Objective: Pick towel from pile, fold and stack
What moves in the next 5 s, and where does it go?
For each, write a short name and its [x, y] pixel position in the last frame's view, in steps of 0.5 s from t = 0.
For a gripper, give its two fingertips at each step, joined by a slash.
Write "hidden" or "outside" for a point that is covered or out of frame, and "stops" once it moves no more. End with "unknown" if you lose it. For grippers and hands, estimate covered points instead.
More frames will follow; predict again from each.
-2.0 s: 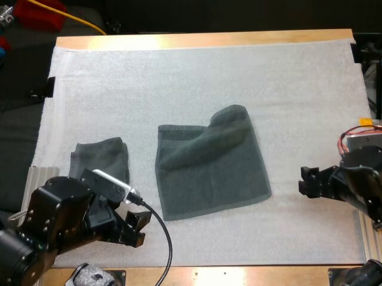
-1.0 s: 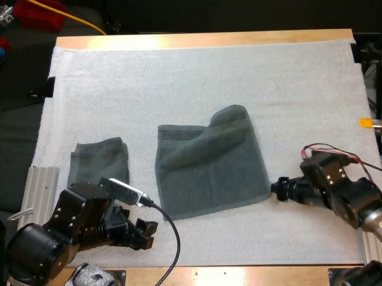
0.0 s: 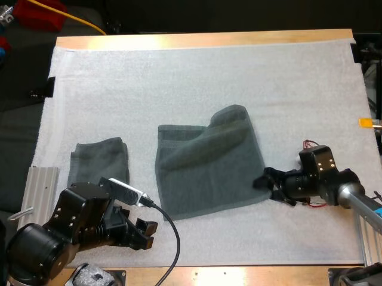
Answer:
dark grey towel: [211, 167] [211, 167] [211, 167] [211, 167] [211, 167] [211, 167] [211, 168] [215, 173] [219, 184] [220, 184] [220, 175]
robot's left gripper: [131, 215]/[157, 222] [132, 216]/[158, 222] [146, 216]/[170, 214] [149, 218]/[166, 206] [157, 216]/[173, 203] [167, 215]/[182, 204] [174, 215]/[184, 209] [175, 221]/[176, 221] [185, 223]/[186, 223] [186, 219]/[186, 219] [189, 189]/[189, 188]
robot's right gripper: [257, 186]/[274, 191] [268, 188]/[268, 188] [267, 189]/[268, 189] [267, 190]/[267, 190] [267, 190]/[267, 190] [267, 190]/[267, 190] [266, 191]/[266, 191] [268, 190]/[268, 190] [274, 208]/[274, 208] [270, 203]/[270, 203] [254, 174]/[254, 174]

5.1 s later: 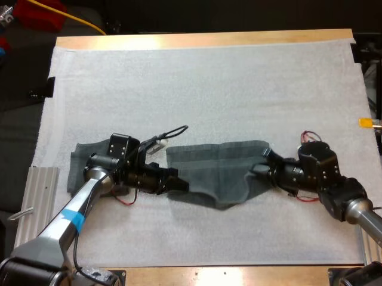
dark grey towel: [220, 173] [221, 169] [221, 166] [223, 163] stops
robot's left gripper: [190, 183]/[190, 183] [188, 163]/[189, 163] [183, 158]/[183, 158] [180, 159]/[194, 148] [180, 144]/[188, 133] [171, 150]/[182, 145] [155, 175]/[169, 176] [144, 193]/[161, 195] [144, 193]/[160, 195] [142, 195]/[160, 196] [140, 185]/[157, 186]
robot's right gripper: [256, 166]/[256, 166] [262, 151]/[263, 152] [268, 144]/[268, 144] [260, 124]/[270, 132] [256, 119]/[265, 124] [255, 131]/[267, 133] [272, 159]/[289, 157] [289, 172]/[310, 170] [296, 152]/[318, 151] [299, 158]/[317, 157] [291, 158]/[307, 157]

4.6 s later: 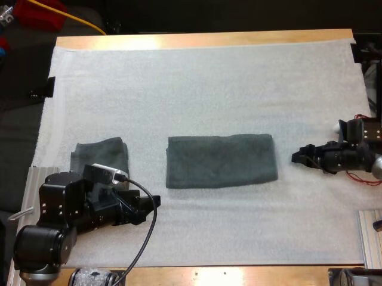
dark grey towel: [221, 161] [221, 161] [221, 162] [219, 162] [224, 163] [252, 164] [269, 163] [255, 166] [252, 166] [251, 166] [249, 167]
robot's left gripper: [141, 194]/[158, 195] [140, 184]/[157, 185] stops
robot's right gripper: [297, 160]/[314, 159] [290, 157]/[306, 156] [275, 162]/[288, 163] [250, 163]/[263, 164] [258, 167]/[258, 167] [299, 172]/[299, 172] [299, 160]/[300, 160] [261, 171]/[262, 170] [254, 170]/[255, 169] [231, 169]/[253, 164] [226, 165]/[247, 159]

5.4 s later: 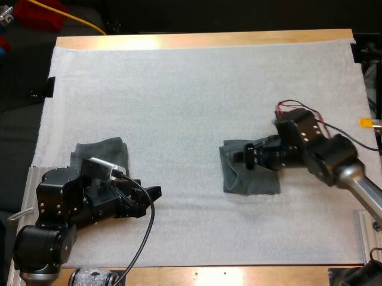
dark grey towel: [249, 167] [249, 167] [249, 167] [249, 167] [249, 167] [249, 167] [249, 167] [249, 168] [235, 168] [168, 165] [109, 165]
robot's left gripper: [142, 184]/[159, 186] [143, 184]/[160, 187] [152, 178]/[170, 178] [192, 163]/[211, 160] [211, 169]/[229, 159] [218, 172]/[234, 159] [236, 179]/[256, 167] [251, 177]/[261, 172] [243, 165]/[244, 165] [170, 162]/[171, 162] [114, 163]/[115, 163]
robot's right gripper: [238, 159]/[262, 150] [263, 167]/[289, 154] [267, 169]/[293, 156] [267, 169]/[293, 156] [266, 172]/[291, 158] stops

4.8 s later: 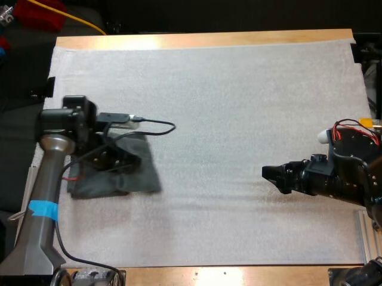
dark grey towel: [127, 164] [106, 163] [100, 162] [98, 165] stops
robot's left gripper: [130, 162]/[131, 162] [107, 159]/[108, 159] [92, 156]/[93, 156] [89, 163]/[90, 163] [65, 159]/[92, 160] [80, 156]/[106, 152] [96, 180]/[123, 175] [92, 159]/[119, 154] [94, 149]/[121, 144] [92, 149]/[119, 144] [75, 161]/[106, 156]

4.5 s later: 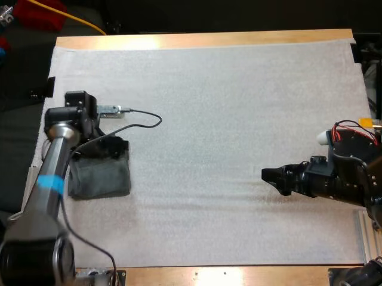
robot's left gripper: [92, 149]/[119, 144] [75, 161]/[106, 156] [80, 159]/[111, 153] [79, 164]/[111, 160] [86, 166]/[118, 165] [54, 188]/[92, 189] [33, 243]/[77, 246] [54, 256]/[93, 259] [55, 247]/[94, 250] [84, 214]/[117, 220] [90, 208]/[122, 215]
robot's right gripper: [265, 175]/[289, 162] [265, 175]/[289, 162] [261, 163]/[286, 147] [297, 145]/[328, 134] [357, 148]/outside [373, 179]/outside outside [380, 240]/outside [371, 218]/outside [354, 204]/outside [346, 204]/outside

